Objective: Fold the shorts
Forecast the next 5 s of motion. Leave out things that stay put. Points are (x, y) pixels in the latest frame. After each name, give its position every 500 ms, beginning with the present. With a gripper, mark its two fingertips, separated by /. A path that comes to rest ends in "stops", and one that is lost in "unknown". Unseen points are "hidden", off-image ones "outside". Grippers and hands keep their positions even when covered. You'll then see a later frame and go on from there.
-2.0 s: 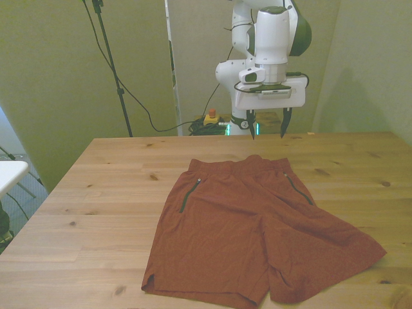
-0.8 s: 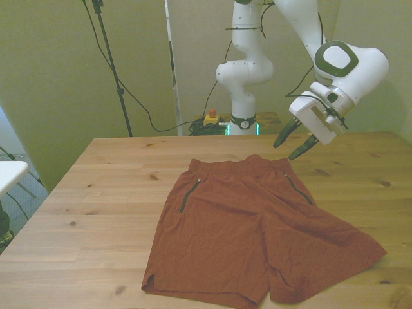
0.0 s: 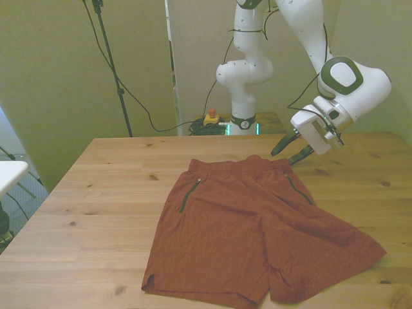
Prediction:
rust-orange shorts: (252, 233) (252, 233) (252, 233) (252, 233) (254, 231) (256, 227) (248, 224) (241, 221) (236, 223) stops
gripper: (275, 153)/(286, 163) (275, 154)/(286, 164) (274, 158)/(283, 165) (276, 160)/(280, 164) (282, 159)/(283, 159) (280, 151)/(280, 151) (266, 140)/(266, 140) (240, 127)/(240, 127) (210, 141)/(210, 141) (202, 155)/(207, 156) (193, 153)/(209, 156)

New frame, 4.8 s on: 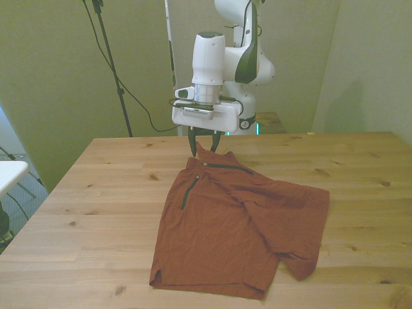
rust-orange shorts: (233, 225) (233, 225) (233, 225) (233, 225) (233, 225) (233, 225) (233, 225) (232, 225) (232, 225) (231, 225) (225, 228)
gripper: (198, 155)/(208, 157) (190, 142)/(212, 147) (217, 126)/(242, 137) (289, 165)/(304, 175) (297, 175)/(310, 183) (293, 184)/(307, 192) (289, 188)/(303, 195) (293, 191)/(298, 194) (295, 193)/(295, 193) (280, 182)/(280, 182) (244, 180)/(244, 180)

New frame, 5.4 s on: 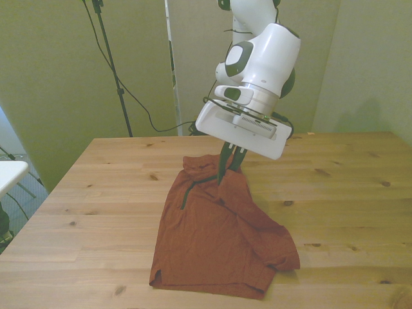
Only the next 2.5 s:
rust-orange shorts: (218, 232) (214, 232) (204, 233) (195, 234) (189, 234) (189, 234)
gripper: (218, 183)/(218, 183) (190, 200)/(190, 200) (161, 194)/(161, 194) (137, 194)/(137, 194) (115, 184)/(129, 188) (174, 168)/(200, 172)

